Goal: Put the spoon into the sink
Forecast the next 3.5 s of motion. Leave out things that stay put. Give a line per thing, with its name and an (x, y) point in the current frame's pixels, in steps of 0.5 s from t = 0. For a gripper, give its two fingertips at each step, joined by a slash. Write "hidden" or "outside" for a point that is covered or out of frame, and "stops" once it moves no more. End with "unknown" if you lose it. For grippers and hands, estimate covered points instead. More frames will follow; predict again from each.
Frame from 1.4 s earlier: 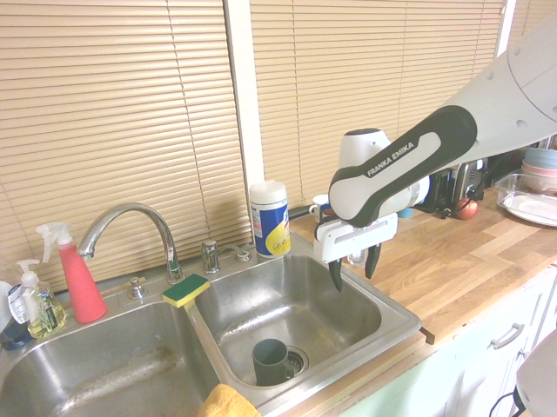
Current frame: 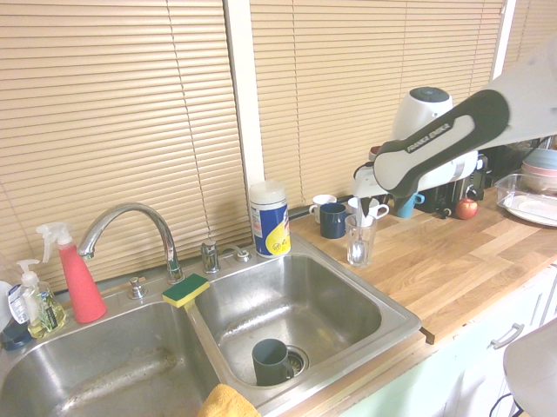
metal spoon: (359, 230) (359, 230) (359, 230) (359, 230) (361, 230) (366, 225) (372, 207) (368, 176)
robot gripper: (366, 217)/(396, 213) (357, 208)/(384, 205) (349, 212)/(376, 208) (354, 212)/(371, 209) (358, 211)/(367, 210) (363, 206)/(367, 206) (370, 188)/(374, 187) (364, 156)/(369, 155)

